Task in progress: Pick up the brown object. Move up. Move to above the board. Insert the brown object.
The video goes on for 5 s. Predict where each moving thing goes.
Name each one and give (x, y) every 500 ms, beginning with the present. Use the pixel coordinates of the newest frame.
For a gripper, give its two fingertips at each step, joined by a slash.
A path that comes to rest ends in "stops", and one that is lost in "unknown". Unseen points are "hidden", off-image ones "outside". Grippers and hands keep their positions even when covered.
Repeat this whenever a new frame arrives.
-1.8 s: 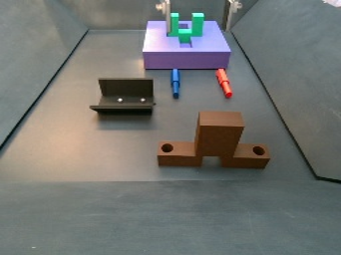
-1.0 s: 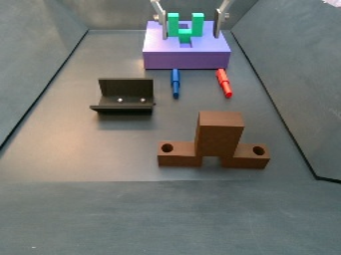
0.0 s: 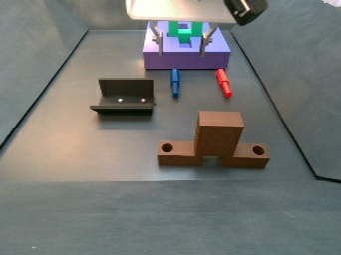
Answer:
gripper: (160, 52)/(199, 54) (159, 53)/(194, 54) (162, 59)/(198, 60) (178, 56)/(220, 57) (180, 35)/(234, 36) (188, 54)/(251, 55) (194, 101)/(257, 105) (190, 117)/(249, 119) (190, 128)/(246, 130) (189, 136)/(243, 139) (199, 132)/(233, 134)

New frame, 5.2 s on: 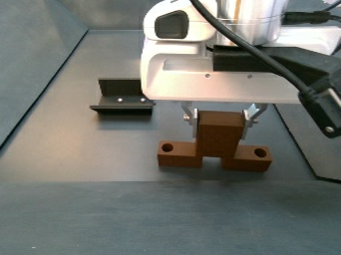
brown T-shaped block with two holes: (217, 144) (224, 142) (226, 139) (230, 129) (245, 81) (261, 29) hidden hidden hidden hidden hidden
gripper: (204, 133)/(229, 135) (211, 130)/(235, 132) (213, 126)/(237, 127) (213, 118)/(238, 119) (229, 64)/(261, 65) outside outside outside outside outside outside

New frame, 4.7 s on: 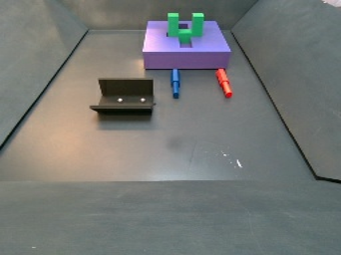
brown T-shaped block with two holes: hidden hidden hidden hidden hidden (187, 0) (187, 6) (186, 15) (185, 21) (184, 23) (183, 26)
gripper: outside outside outside outside outside outside outside outside (184, 5)/(184, 9) (180, 7)/(180, 12) (179, 8)/(179, 12)

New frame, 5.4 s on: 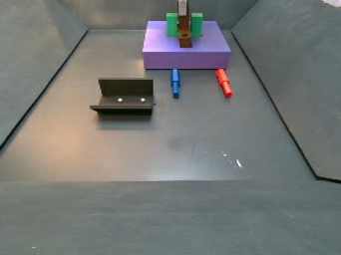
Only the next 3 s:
gripper: (181, 7)/(181, 11) (182, 7)/(183, 11) (179, 6)/(179, 10) (187, 4)/(187, 8) (186, 2)/(186, 5) (187, 2)/(187, 5) (187, 5)/(187, 9)

